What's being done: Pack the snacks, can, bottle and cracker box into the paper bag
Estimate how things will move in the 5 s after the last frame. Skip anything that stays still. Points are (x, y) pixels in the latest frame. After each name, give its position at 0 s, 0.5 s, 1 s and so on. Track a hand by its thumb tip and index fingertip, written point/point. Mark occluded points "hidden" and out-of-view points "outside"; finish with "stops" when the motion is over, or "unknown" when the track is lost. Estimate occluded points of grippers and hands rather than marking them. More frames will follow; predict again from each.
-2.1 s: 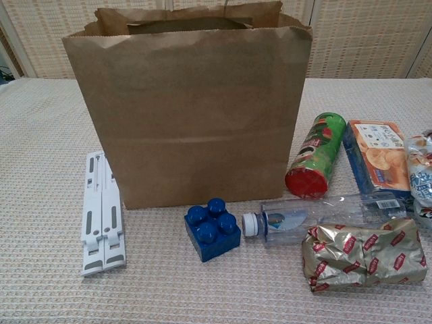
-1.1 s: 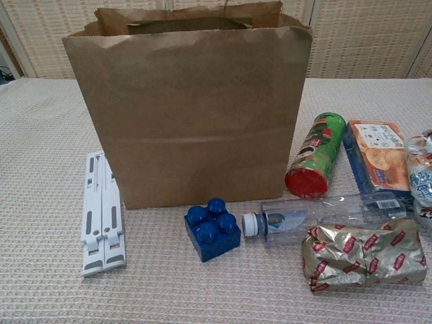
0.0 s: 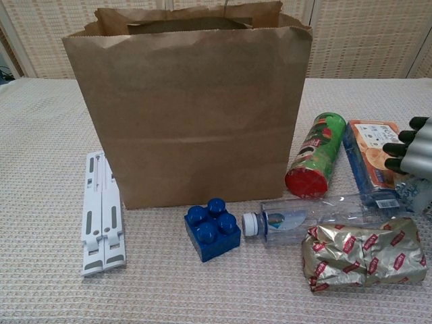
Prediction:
white and blue snack bag: (414, 180) (429, 63) hidden hidden (252, 14) hidden hidden hidden hidden hidden hidden
green chips can with red lid: (316, 155) (316, 155) (316, 155) (316, 155) (316, 155) (316, 155) (316, 155) (316, 155) (316, 155) (323, 140) (338, 112)
five-fingered robot hand: (427, 196)/(385, 164) outside outside outside (270, 4)/(233, 1) outside outside (382, 129)/(326, 65) (339, 168)/(299, 113) (341, 160)/(305, 114) (356, 133)/(318, 98)

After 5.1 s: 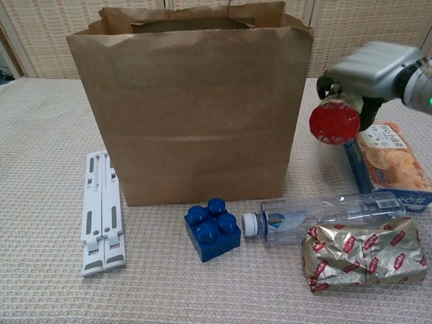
green chips can with red lid: (340, 108) hidden hidden (239, 18) hidden hidden hidden hidden hidden hidden hidden
gold foil snack pack: (364, 255) (364, 255) (364, 255) (364, 255) (364, 255) (364, 255) (364, 255) (364, 255) (364, 255) (356, 256) (353, 259)
five-fingered robot hand: (358, 130)/(320, 96) outside outside (269, 14)/(211, 8) outside outside (378, 48)/(334, 18) (427, 146)/(367, 80) (417, 244)/(328, 171) (385, 262)/(303, 187) (369, 264)/(301, 193)

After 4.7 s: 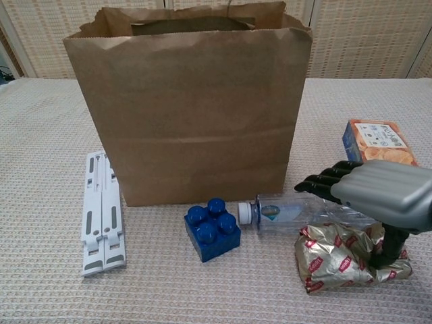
clear plastic bottle: (320, 212) (327, 217) (352, 159) (334, 32) hidden hidden (169, 9) hidden hidden hidden hidden
gold foil snack pack: (352, 257) (353, 260) (369, 200) (370, 76) hidden (207, 8) (208, 14) hidden hidden hidden hidden
five-fingered robot hand: (373, 263)/(294, 188) (368, 265)/(304, 196) (391, 207)/(337, 144) (394, 97)/(346, 27) outside outside (228, 22)/(182, 0) (230, 23)/(184, 0) outside (431, 74)/(414, 20) (431, 140)/(405, 82)

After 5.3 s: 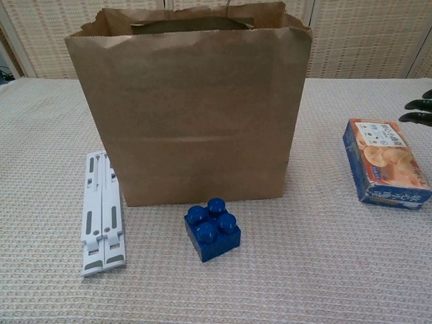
orange and blue cracker box: (385, 163) (385, 163) (385, 163) (383, 165) (375, 167) (370, 165) (348, 158) (348, 158) (348, 158) (358, 130) (380, 17)
five-fingered robot hand: (431, 179)/(399, 119) (431, 183)/(361, 125) (431, 186)/(360, 126) (423, 180)/(358, 124) (409, 185)/(350, 136) (400, 186)/(335, 131) (369, 183)/(310, 126) (395, 190)/(336, 133) (362, 183)/(315, 134) (373, 156)/(333, 106) (398, 42)/(358, 0)

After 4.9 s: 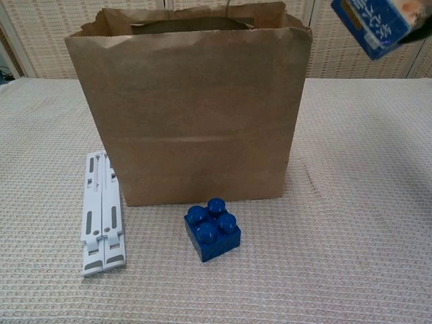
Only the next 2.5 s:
orange and blue cracker box: (380, 17) hidden (209, 9) (213, 20) (211, 27) hidden
five-fingered robot hand: (398, 42)/(358, 0) outside (251, 1)/(189, 0) (257, 10)/(192, 1) outside (365, 5)/(324, 0)

